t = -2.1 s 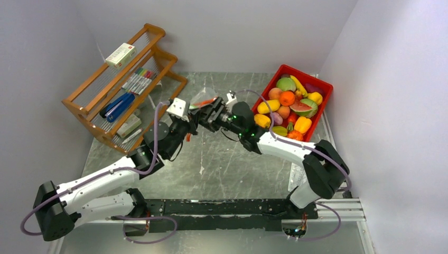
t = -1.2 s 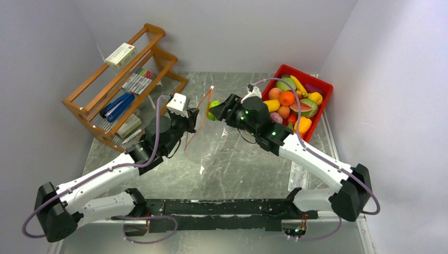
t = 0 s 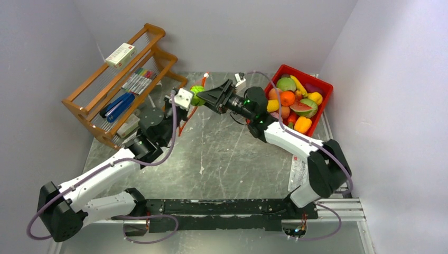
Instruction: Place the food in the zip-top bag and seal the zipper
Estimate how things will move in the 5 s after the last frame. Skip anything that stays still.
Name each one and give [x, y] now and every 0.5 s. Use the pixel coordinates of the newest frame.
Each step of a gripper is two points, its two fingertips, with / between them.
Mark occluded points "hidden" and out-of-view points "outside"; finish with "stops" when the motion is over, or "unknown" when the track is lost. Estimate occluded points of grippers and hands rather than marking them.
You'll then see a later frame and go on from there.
clear zip-top bag with orange zipper: [188, 105] [197, 102] [199, 102] [200, 99] [202, 103] stops
bumpy green toy fruit: [197, 95] [197, 107] [198, 107] [201, 104] [204, 106] [208, 106] [203, 106] [201, 105] [205, 103] stops
robot's left gripper: [189, 93]/[191, 94] [199, 100]/[201, 100] [202, 104]/[203, 105] [201, 99]/[202, 99] [203, 97]/[204, 97] [202, 101]/[203, 101] [204, 102]/[205, 103] [202, 104]/[203, 104] [200, 102]/[201, 102] [198, 100]/[199, 100] [198, 99]/[199, 99]
robot's right gripper: [197, 95]/[200, 101] [195, 104]/[197, 110] [197, 107]/[196, 114] [203, 102]/[207, 109] [197, 105]/[205, 110] [207, 105]/[217, 110] [194, 113]/[200, 118] [199, 105]/[207, 111] [196, 102]/[201, 107] [207, 103]/[217, 109] [194, 103]/[203, 107]

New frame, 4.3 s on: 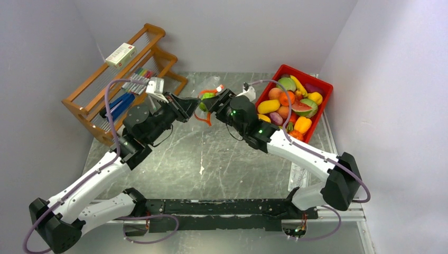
clear zip-top bag with orange zipper: [204, 105] [203, 106] [201, 107] [199, 107] [197, 107] [192, 98] [197, 105] [193, 107] stops
bumpy green toy fruit: [207, 102] [205, 103] [203, 104] [201, 106] [198, 108] [193, 93] [199, 109] [195, 114] stops
robot's left gripper: [199, 99]/[200, 99] [198, 99]/[199, 99] [197, 99]/[198, 99] [195, 97]/[196, 97] [196, 99]/[197, 99] [188, 92]/[188, 92] [191, 95]/[191, 95] [188, 96]/[188, 96] [187, 96]/[187, 96] [186, 98]/[186, 97] [185, 102]/[185, 102]
robot's right gripper: [205, 100]/[214, 107] [197, 101]/[206, 105] [202, 105]/[212, 111] [193, 104]/[201, 109] [192, 104]/[198, 111] [189, 92]/[200, 97] [194, 98]/[209, 102] [199, 98]/[212, 101] [209, 108]/[216, 110] [200, 108]/[205, 110] [195, 108]/[199, 109]

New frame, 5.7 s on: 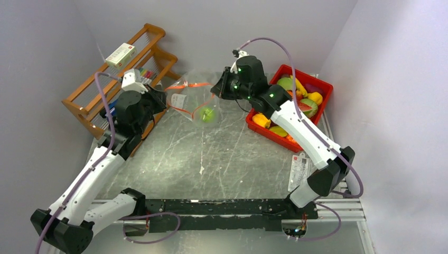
clear zip-top bag with orange zipper: [195, 101] [191, 110] [187, 119] [186, 112] [182, 95] [187, 104] [189, 107] [199, 117] stops
bumpy green toy fruit: [206, 114] [194, 128] [181, 140] [177, 132] [176, 114] [184, 128] [184, 129] [193, 140] stops
round toy orange: [287, 98] [287, 98] [287, 98] [287, 98] [287, 98] hidden hidden [287, 98] [287, 98] [284, 96] [274, 92]
robot's left gripper: [164, 92]/[165, 92] [161, 95]/[163, 95] [168, 100]/[169, 100] [174, 93]/[176, 93] [175, 81]/[176, 82] [179, 87]/[181, 88] [180, 94]/[182, 94] [187, 102]/[189, 102] stops
robot's right gripper: [212, 90]/[213, 90] [209, 107]/[210, 107] [206, 120]/[207, 120] [203, 122]/[205, 122] [208, 111]/[213, 112] [252, 100]/[264, 101] [278, 102]/[290, 106] [281, 100]/[296, 106] [281, 96]/[297, 102] [282, 95]/[296, 100] [265, 92]/[279, 95]

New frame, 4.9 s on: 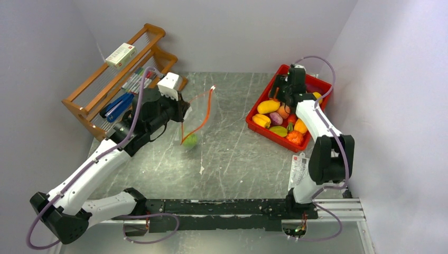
bumpy green toy fruit: [190, 140] [192, 140] [194, 138] [200, 139] [201, 137] [199, 136] [201, 134] [194, 137] stops
round toy orange: [279, 93] [251, 89] [222, 105] [204, 111] [204, 114] [198, 130] [199, 137] [191, 139] stops
robot's left gripper: [189, 103]/[190, 104] [189, 102]/[190, 103] [192, 102]/[193, 102] [197, 102]/[199, 103] [199, 101]/[200, 101] [200, 100]/[201, 100] [198, 100]/[199, 101] [191, 105]/[193, 105] [188, 106]/[190, 106] stops
robot's right gripper: [271, 93]/[285, 97] [245, 91]/[259, 91] [216, 108]/[225, 105] [197, 115]/[208, 111] [198, 115]/[211, 113] [195, 111]/[213, 109] [198, 109]/[215, 105] [216, 95]/[236, 92] [254, 95]/[268, 102] [270, 99]/[278, 108] [269, 104]/[272, 112]

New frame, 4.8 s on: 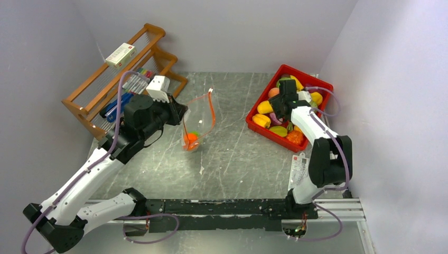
oblong yellow toy fruit: [269, 107] [269, 107] [269, 107] [269, 107] [269, 106] [270, 103] [266, 93] [235, 100] [215, 104] [209, 111] [203, 118]
robot's right gripper: [272, 103]/[276, 111] [267, 105]/[270, 114] [267, 103]/[269, 115] [267, 104]/[269, 114] [267, 104]/[269, 114] [267, 100]/[271, 109] [263, 92]/[267, 101] [232, 101]/[237, 108] [211, 106]/[218, 112] [205, 108]/[212, 114] [201, 119]/[209, 125]

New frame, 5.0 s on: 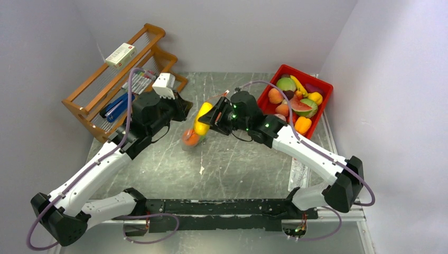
clear zip-top bag with orange zipper: [201, 120] [203, 123] [203, 127] stops
oblong yellow toy fruit: [203, 119] [209, 120] [214, 123] [218, 122] [219, 123] [219, 122] [219, 121] [220, 120] [220, 119] [215, 120] [211, 120]
robot's left gripper: [192, 103]/[193, 103] [195, 108]/[204, 112] [198, 110]/[207, 116] [203, 120]/[211, 128] [205, 125]/[212, 134] [202, 124]/[209, 133] [201, 120]/[207, 126] [203, 119]/[211, 128] [202, 119]/[208, 125] [206, 122]/[207, 123] [204, 118]/[206, 119]
robot's right gripper: [201, 119]/[209, 125] [206, 121]/[214, 127] [212, 124]/[221, 130] [215, 123]/[224, 129] [215, 124]/[224, 130] [216, 123]/[224, 129] [216, 120]/[225, 127] [216, 120]/[224, 126] [216, 119]/[224, 126] [212, 118]/[220, 125] [207, 111]/[219, 127]

